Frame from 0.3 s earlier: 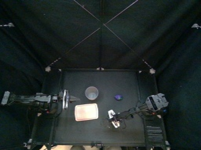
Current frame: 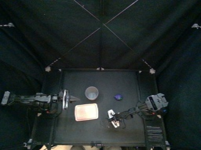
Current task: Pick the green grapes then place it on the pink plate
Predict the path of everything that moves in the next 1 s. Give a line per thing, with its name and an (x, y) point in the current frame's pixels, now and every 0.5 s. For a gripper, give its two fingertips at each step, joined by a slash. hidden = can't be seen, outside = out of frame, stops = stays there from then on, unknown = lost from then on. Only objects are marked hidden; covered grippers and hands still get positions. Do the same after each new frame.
green grapes: hidden (99, 115) (86, 111)
right gripper: (107, 116)/(109, 120) (97, 114)/(99, 118) (84, 110)/(85, 114)

